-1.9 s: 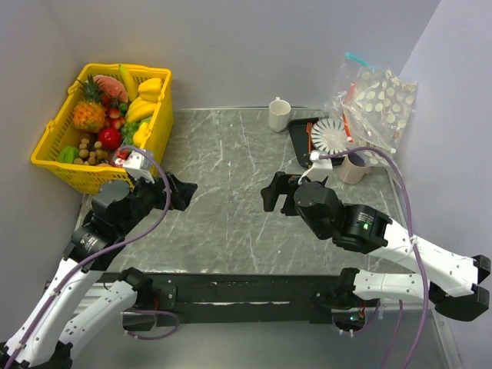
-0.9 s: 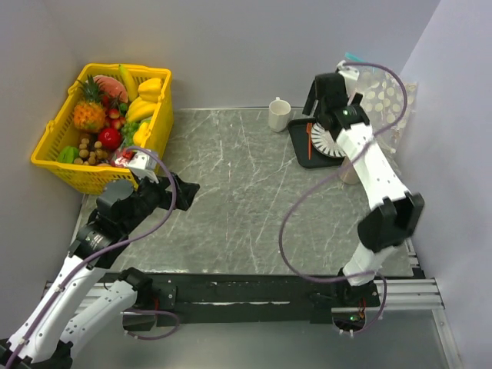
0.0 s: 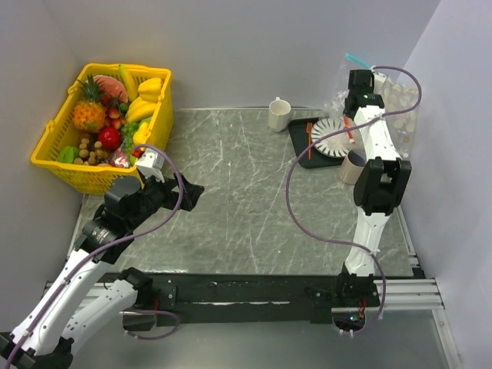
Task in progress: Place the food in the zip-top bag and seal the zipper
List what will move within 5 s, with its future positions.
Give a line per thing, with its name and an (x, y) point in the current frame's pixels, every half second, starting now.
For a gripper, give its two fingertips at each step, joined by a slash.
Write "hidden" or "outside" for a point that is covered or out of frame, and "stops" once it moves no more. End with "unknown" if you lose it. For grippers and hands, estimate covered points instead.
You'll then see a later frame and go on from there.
polka-dot zip-top bag: (387, 114) (388, 120) (389, 119) (388, 118) (398, 108) (354, 111) (286, 138) (291, 140) (294, 139) (289, 163) (286, 179)
robot's left gripper: (178, 181)/(203, 187) (178, 181)/(202, 187) (178, 181)/(203, 187) (180, 178)/(204, 184) (178, 179)/(202, 185) (182, 180)/(206, 186) (196, 171)/(216, 182) (239, 172)/(259, 187) (266, 166)/(269, 169) (266, 174)/(266, 174) (265, 182)/(265, 182)
robot's right gripper: (357, 116)/(357, 116) (347, 76)/(372, 87) (337, 102)/(362, 110) (354, 117)/(369, 121) (363, 118)/(363, 118) (333, 101)/(333, 101) (279, 137)/(279, 137) (281, 137)/(281, 137) (284, 138)/(284, 138) (288, 146)/(304, 155) (294, 176)/(316, 180)

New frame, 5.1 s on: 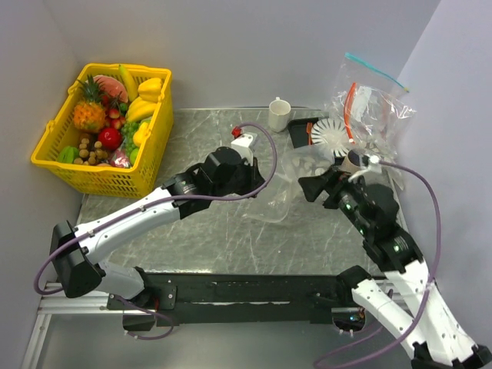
polka-dot zip-top bag: (286, 182) (269, 187) (269, 174) (277, 183) (286, 193) (280, 199) (274, 195) (268, 194) (264, 192) (263, 197) (262, 202)
toy pineapple: (89, 108) (89, 108) (89, 108) (89, 108) (89, 108) (89, 108) (89, 108) hidden hidden hidden (108, 86)
robot's left gripper: (266, 183)/(266, 183) (262, 187)/(262, 187) (259, 182)/(259, 182) (263, 183)/(263, 183) (255, 187)/(273, 188) (206, 162)/(231, 162) (117, 132)/(147, 122) (90, 113)/(115, 97) (80, 92)/(107, 82) (95, 91)/(95, 91) (93, 71)/(93, 71)
robot's right gripper: (301, 177)/(322, 182) (294, 178)/(311, 179) (282, 190)/(294, 189) (290, 181)/(290, 181) (294, 191)/(294, 191) (278, 196)/(278, 196) (274, 193)/(274, 193) (274, 191)/(274, 191) (273, 192)/(273, 192) (274, 195)/(274, 195) (272, 200)/(272, 200)

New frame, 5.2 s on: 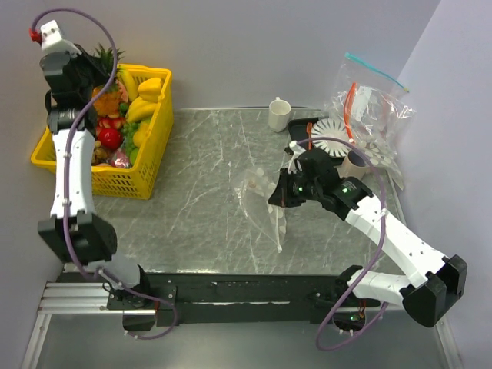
polka-dot zip-top bag: (262, 204) (250, 202) (248, 199) (254, 193) (264, 194) (272, 200) (275, 203) (281, 201) (285, 210) (287, 226) (291, 228)
toy pineapple: (108, 86) (187, 101) (234, 133) (254, 160) (256, 174) (249, 176) (253, 180) (255, 187) (261, 204) (269, 225) (273, 226)
robot's left gripper: (99, 60)/(99, 60) (180, 73)/(180, 73) (228, 108)/(228, 108) (255, 140)/(255, 140) (254, 146)/(254, 146) (256, 149)/(256, 149) (257, 156)/(257, 156) (254, 162)/(254, 162) (261, 197)/(261, 197) (268, 214)/(268, 214) (273, 210)/(273, 210)
robot's right gripper: (270, 201)/(270, 201) (259, 199)/(259, 199) (257, 196)/(257, 196) (258, 185)/(258, 185) (265, 180)/(265, 180) (264, 180)/(264, 180) (263, 185)/(263, 185) (264, 177)/(264, 177) (267, 194)/(267, 194) (279, 210)/(279, 210) (282, 201)/(282, 201)

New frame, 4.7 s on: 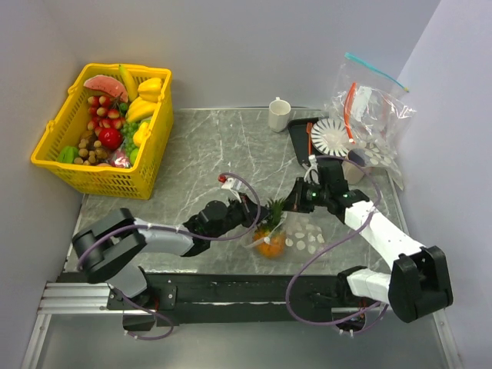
polka-dot zip-top bag: (288, 232) (294, 225) (296, 224) (296, 224) (296, 224) (294, 223) (276, 198) (289, 189) (262, 185) (265, 200) (265, 200)
toy pineapple: (271, 233) (274, 222) (275, 220) (275, 220) (276, 219) (277, 217) (276, 202) (304, 202) (261, 197) (268, 217) (268, 217)
robot's left gripper: (271, 210)/(271, 210) (271, 211)/(276, 214) (256, 203)/(273, 211) (238, 219)/(252, 220) (242, 229)/(255, 229) (257, 227)/(257, 227) (258, 177)/(258, 177) (248, 184)/(248, 184) (234, 185)/(234, 185) (220, 186)/(239, 186) (130, 128)/(159, 119)
robot's right gripper: (280, 207)/(280, 207) (283, 201)/(283, 201) (285, 202)/(285, 202) (285, 202)/(285, 202) (285, 201)/(285, 201) (286, 202)/(286, 202) (290, 194)/(290, 194) (284, 167)/(284, 167) (286, 182)/(286, 182) (281, 192)/(281, 192) (277, 192)/(277, 192)

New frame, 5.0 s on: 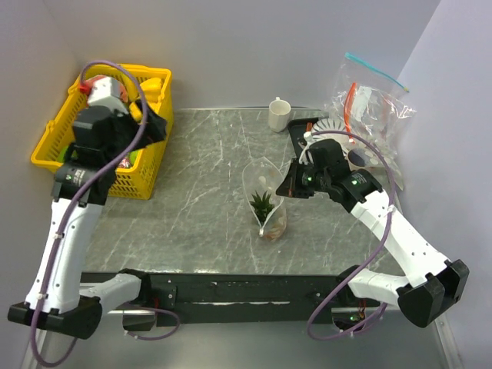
polka-dot zip-top bag: (265, 200) (264, 200) (263, 200) (262, 201) (261, 201) (260, 201) (257, 204) (255, 206) (254, 206) (254, 207) (257, 210)
toy pineapple: (268, 217) (268, 217) (267, 217) (266, 218) (265, 218) (265, 218) (263, 221) (262, 222) (262, 222) (261, 224) (267, 220)
red lychee bunch: hidden (105, 114) (105, 114) (106, 114) (106, 112) (111, 100) (137, 101) (185, 143) (219, 167) (253, 187) (255, 199)
robot's left gripper: (136, 129)/(165, 121) (97, 112)/(118, 98) (95, 109)/(113, 94) (95, 112)/(112, 97) (106, 111)/(109, 108) (94, 83)/(100, 77) (125, 90)/(130, 84) (181, 127)/(182, 127) (211, 155)/(208, 155) (249, 176)/(248, 175) (251, 189)/(253, 189)
robot's right gripper: (277, 192)/(277, 192) (276, 194)/(276, 194) (276, 195)/(276, 195) (272, 195)/(272, 195) stops

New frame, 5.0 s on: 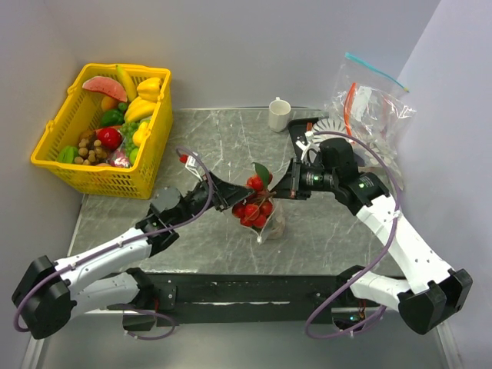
polka-dot zip-top bag: (258, 211) (269, 215) (274, 213) (277, 212) (278, 213) (270, 203) (267, 193) (274, 203) (260, 199) (283, 200) (287, 173)
toy pineapple: (268, 220) (280, 223) (287, 222) (291, 221) (293, 222) (278, 218) (268, 213) (281, 222) (248, 218) (289, 225) (292, 203)
red lychee bunch: (254, 200) (256, 203) (256, 207) (259, 205) (258, 206) (262, 198) (267, 190) (272, 194) (259, 187) (280, 195) (284, 167)
robot's left gripper: (250, 190)/(253, 189) (253, 198)/(262, 196) (246, 185)/(265, 184) (228, 203)/(246, 202) (232, 214)/(237, 214) (244, 180)/(244, 180) (246, 185)/(246, 185) (254, 192)/(254, 192) (261, 177)/(261, 177) (259, 181)/(259, 181) (260, 159)/(260, 159)
robot's right gripper: (269, 194)/(269, 194) (272, 193)/(272, 193) (276, 194)/(276, 194) (277, 193)/(277, 193) (277, 193)/(277, 193) (283, 199)/(283, 199) (290, 184)/(290, 184) (289, 184)/(289, 184) (285, 189)/(285, 189) (288, 176)/(288, 176) (289, 159)/(289, 159)

